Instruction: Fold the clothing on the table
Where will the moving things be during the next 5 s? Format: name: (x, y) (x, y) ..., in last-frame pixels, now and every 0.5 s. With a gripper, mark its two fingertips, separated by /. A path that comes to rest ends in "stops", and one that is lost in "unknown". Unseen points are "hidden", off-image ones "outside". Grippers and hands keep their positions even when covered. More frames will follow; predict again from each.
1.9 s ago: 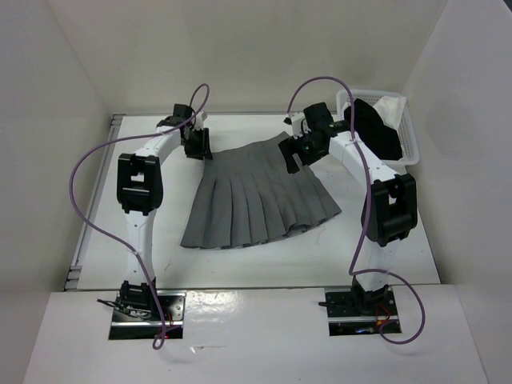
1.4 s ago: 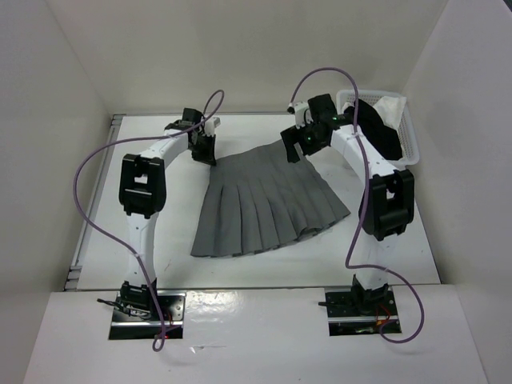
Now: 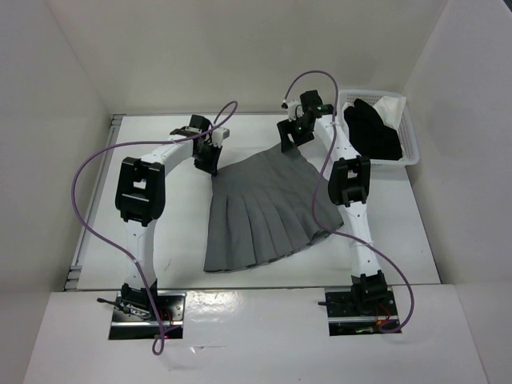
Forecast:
gray pleated skirt: (267, 209) (267, 209) (265, 209) (257, 207) (256, 197) (270, 199) (288, 206) (287, 210) (284, 214) (280, 219) (278, 223)
robot's left gripper: (216, 175)/(216, 175) (215, 174)/(216, 174) (214, 170)/(215, 170) (219, 146)/(220, 147) (222, 140)/(223, 140) (215, 143)/(216, 143) (200, 160)/(205, 164) (240, 178)/(248, 184) (255, 174)/(260, 177) (243, 179)/(248, 181) (226, 201)/(230, 202)
robot's right gripper: (282, 152)/(295, 146) (288, 148)/(288, 148) (293, 148)/(293, 148) (306, 160)/(306, 160) (310, 147)/(310, 147) (315, 145)/(315, 145) (319, 164)/(319, 164) (319, 174)/(319, 174) stops

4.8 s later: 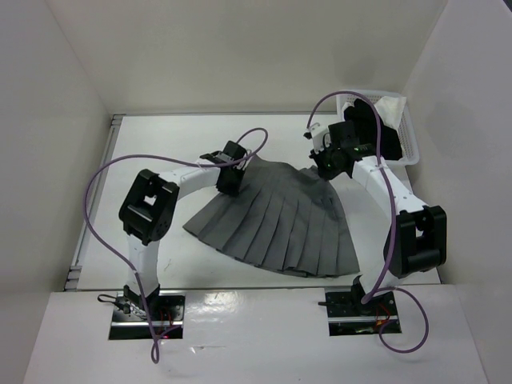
gray pleated skirt: (278, 222) (278, 226) (280, 227) (283, 227) (283, 228) (283, 229) (284, 230) (284, 230) (266, 207) (252, 197) (251, 213)
robot's left gripper: (230, 194)/(235, 196) (213, 195)/(233, 204) (226, 162)/(239, 168) (233, 165)/(245, 169) (244, 170)/(256, 174) (252, 164)/(263, 168) (259, 169)/(268, 172) (261, 170)/(261, 170) (239, 139)/(239, 139) (231, 136)/(231, 136) (220, 149)/(220, 149)
robot's right gripper: (321, 174)/(321, 174) (321, 173)/(321, 173) (323, 173)/(323, 173) (330, 172)/(330, 172) (326, 176)/(326, 176) (319, 181)/(319, 181) (318, 182)/(318, 182) (318, 181)/(318, 181) (320, 165)/(320, 165) (316, 149)/(316, 149) (314, 161)/(314, 161)

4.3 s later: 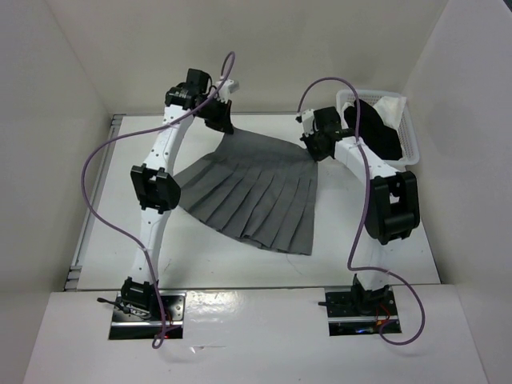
gray pleated skirt: (252, 190) (251, 206) (249, 223) (243, 243) (234, 253) stops
robot's left gripper: (233, 132)/(233, 132) (227, 138)/(227, 138) (208, 179)/(208, 179) (198, 196)/(198, 196) (191, 212)/(193, 217) (170, 200)/(182, 211) (124, 187)/(152, 189) stops
robot's right gripper: (316, 156)/(316, 156) (317, 152)/(317, 152) (304, 186)/(304, 186) (290, 218)/(290, 218) (281, 257)/(280, 253) (283, 254)/(282, 240) (247, 234)/(256, 214) (245, 249)/(252, 227) (246, 268)/(249, 244) (241, 242)/(246, 215) (248, 254)/(253, 229)

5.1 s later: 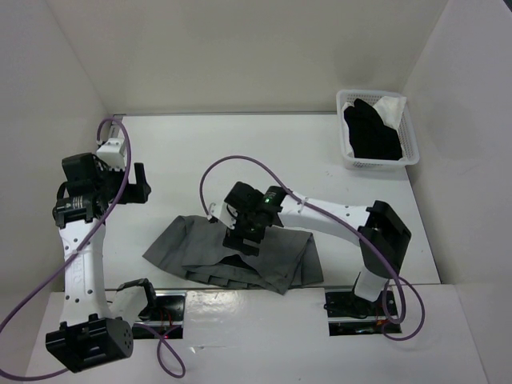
gray pleated skirt: (234, 252) (234, 252) (234, 251) (240, 226) (245, 200) (248, 186) (248, 186) (248, 186) (250, 186) (249, 187) (243, 189)
robot's left gripper: (121, 187)/(150, 188) (122, 187)/(150, 188) (122, 187)/(150, 188) (124, 187)/(151, 188) (129, 185)/(154, 185) (171, 162)/(190, 166) (181, 166)/(197, 167) (186, 172)/(200, 176) (198, 181)/(204, 183) (207, 185)/(207, 185) (192, 192)/(192, 192)
robot's right gripper: (247, 253)/(251, 228) (243, 254)/(248, 233) (248, 260)/(254, 239) (263, 211)/(268, 191) (260, 179)/(265, 159) (297, 155)/(313, 135) (331, 180)/(350, 166) (333, 179)/(352, 166) (332, 180)/(351, 168) (322, 189)/(339, 179) (300, 195)/(316, 186)

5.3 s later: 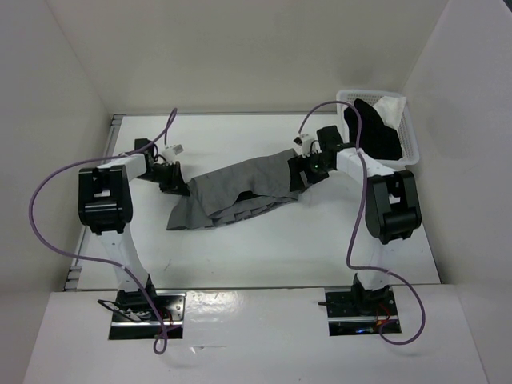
gray pleated skirt: (239, 190) (238, 190) (237, 190) (235, 190) (231, 191) (236, 188) (235, 189) (229, 196) (223, 197) (220, 196) (219, 194)
robot's left gripper: (189, 194)/(189, 194) (187, 192)/(187, 192) (187, 192)/(187, 192) (187, 192)/(187, 192) (187, 192)/(187, 192) (198, 193)/(198, 193) (209, 192)/(209, 192) (210, 192)/(210, 192) (210, 192)/(210, 192) (206, 190)/(208, 190) (141, 173)/(160, 171)
robot's right gripper: (291, 189)/(307, 182) (304, 178)/(321, 173) (297, 182)/(313, 179) (284, 184)/(298, 180) (286, 189)/(287, 188) (286, 161)/(287, 161) (253, 172)/(253, 170) (228, 179)/(229, 177) (210, 201)/(211, 199) (200, 213)/(210, 188) (290, 164)/(309, 146)

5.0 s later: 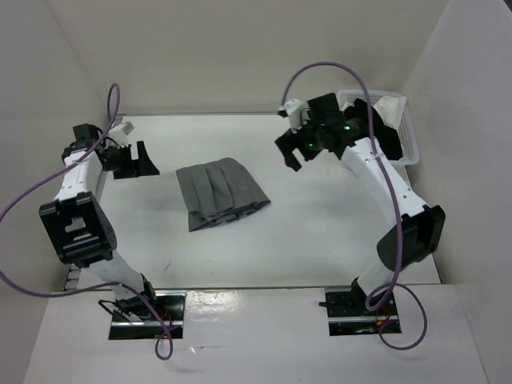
gray pleated skirt: (219, 194) (219, 194) (218, 195) (218, 195) (220, 196) (234, 207) (244, 215) (253, 221) (257, 224) stops
robot's left gripper: (142, 175)/(161, 172) (208, 176)/(219, 184) (206, 202)/(219, 207) (212, 146)/(226, 162) (217, 178)/(235, 190) (228, 187)/(245, 200) (262, 213)/(274, 230) (235, 137)/(255, 152) (116, 186)/(144, 184) (97, 194)/(125, 188) (100, 193)/(127, 188)
robot's right gripper: (284, 164)/(303, 145) (303, 184)/(322, 168) (307, 184)/(326, 168) (313, 180)/(334, 166) (323, 177)/(345, 165) (324, 178)/(345, 166) (323, 180)/(344, 169) (334, 181)/(358, 171) (365, 185)/(394, 184) (373, 182)/(403, 184) (373, 183)/(404, 184)

